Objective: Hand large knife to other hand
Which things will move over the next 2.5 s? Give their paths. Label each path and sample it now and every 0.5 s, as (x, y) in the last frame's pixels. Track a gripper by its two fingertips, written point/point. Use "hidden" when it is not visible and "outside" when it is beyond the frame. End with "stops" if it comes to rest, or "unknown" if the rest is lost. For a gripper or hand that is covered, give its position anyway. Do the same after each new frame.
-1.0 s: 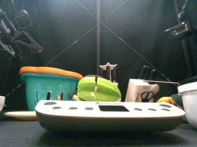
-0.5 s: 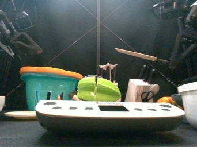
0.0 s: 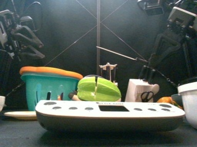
large knife: (126, 56) (100, 50) (92, 51) (88, 51) stops
left gripper: (42, 46)/(44, 57) (57, 33)/(58, 48) (62, 37)/(62, 52) (65, 39)/(64, 51) (68, 41)/(67, 48) (70, 43)/(69, 45)
right gripper: (152, 67)/(149, 64) (131, 61)/(129, 57) (121, 60)/(120, 56) (117, 59)/(115, 55) (115, 58)/(114, 55) (114, 58)/(113, 55)

